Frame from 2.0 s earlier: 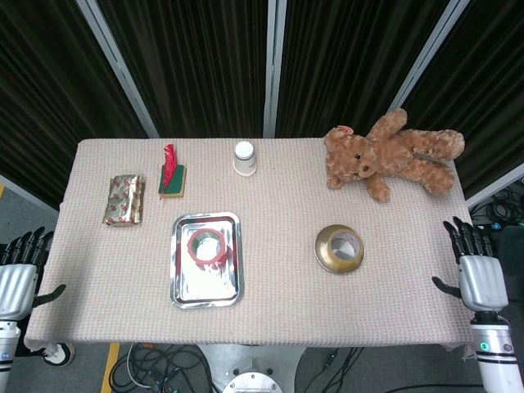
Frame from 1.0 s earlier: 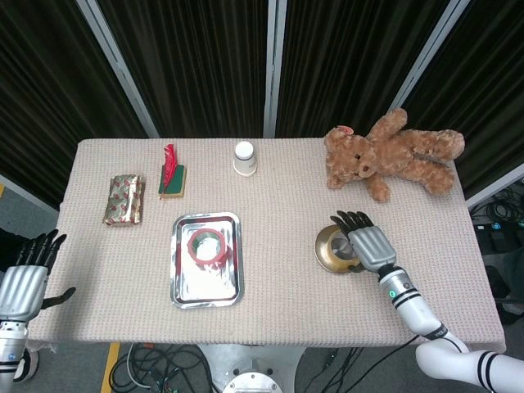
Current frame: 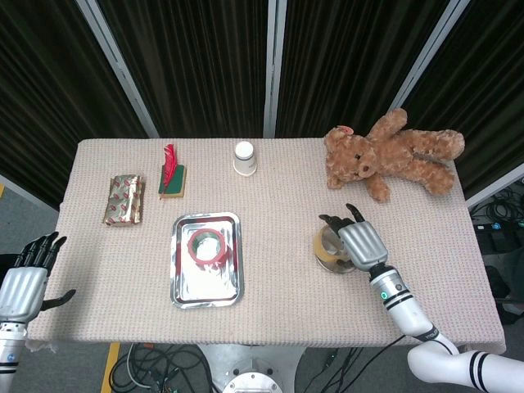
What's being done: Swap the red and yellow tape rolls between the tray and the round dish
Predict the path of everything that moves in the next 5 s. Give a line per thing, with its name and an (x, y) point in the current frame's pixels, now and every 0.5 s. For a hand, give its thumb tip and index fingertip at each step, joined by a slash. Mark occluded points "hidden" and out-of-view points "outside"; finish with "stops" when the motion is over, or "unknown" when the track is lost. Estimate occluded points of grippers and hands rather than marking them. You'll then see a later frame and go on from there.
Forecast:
yellow tape roll: (330, 245) (286, 258) (279, 267) stops
red tape roll: (207, 247) (207, 247) (207, 247) (207, 247) (207, 247) (208, 246) (210, 242) (230, 229) (264, 224) (270, 227) (270, 227)
left robot hand: (76, 291)/(66, 237) (70, 291)/(59, 237) (69, 291)/(57, 237) (114, 279)/(114, 229) (175, 276)/(186, 233) (202, 271)/(219, 232) (202, 263)/(222, 227) (220, 248)/(243, 212) (253, 241)/(279, 207) (255, 247)/(284, 212) (242, 270)/(279, 239)
right robot hand: (337, 262)/(319, 216) (296, 273)/(267, 233) (289, 284)/(255, 242) (336, 264)/(317, 213) (398, 253)/(400, 196) (427, 251)/(438, 190) (435, 251)/(448, 191) (447, 250)/(465, 191) (465, 253)/(491, 194) (469, 253)/(495, 194) (467, 247)/(496, 187)

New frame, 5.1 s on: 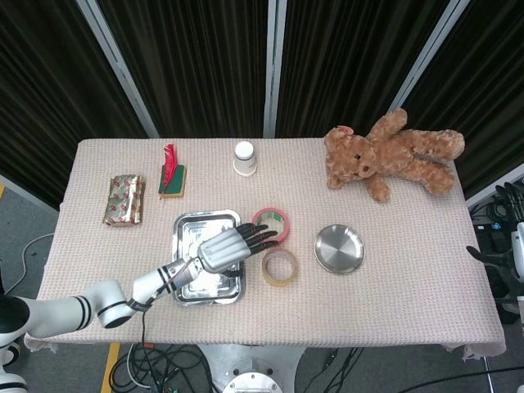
yellow tape roll: (279, 267) (279, 267) (279, 267) (278, 268) (241, 251) (218, 255) stops
left robot hand: (241, 273)/(278, 243) (265, 278)/(308, 259) (274, 280)/(307, 266) (274, 281)/(301, 269) (236, 265)/(259, 246) (204, 270)/(236, 242) (176, 257)/(201, 218) (97, 266)/(91, 217) (75, 285)/(62, 237) stops
right robot hand: (467, 246)/(496, 186) (478, 250)/(508, 191) (483, 256)/(515, 198) (483, 256)/(516, 198) (472, 251)/(501, 191) (457, 250)/(483, 190) (427, 250)/(440, 190) (334, 250)/(314, 199) (288, 247)/(262, 202) (277, 246)/(251, 202) (284, 239)/(261, 193)

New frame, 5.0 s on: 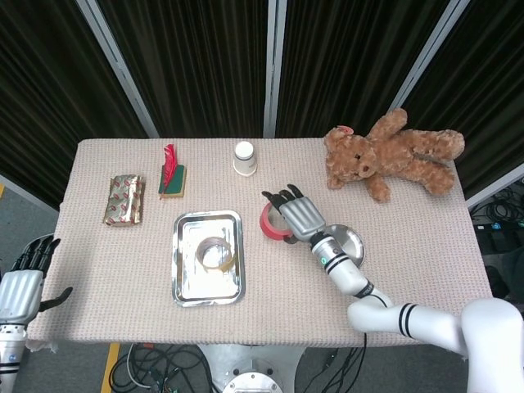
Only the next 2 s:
red tape roll: (278, 220) (326, 237) (336, 244) (340, 246) (341, 246)
left robot hand: (72, 287)/(61, 239) (80, 287)/(70, 237) stops
right robot hand: (284, 238)/(262, 192) (332, 256)/(313, 207) (342, 263)/(322, 216) (355, 266)/(338, 216) (371, 265)/(361, 212)

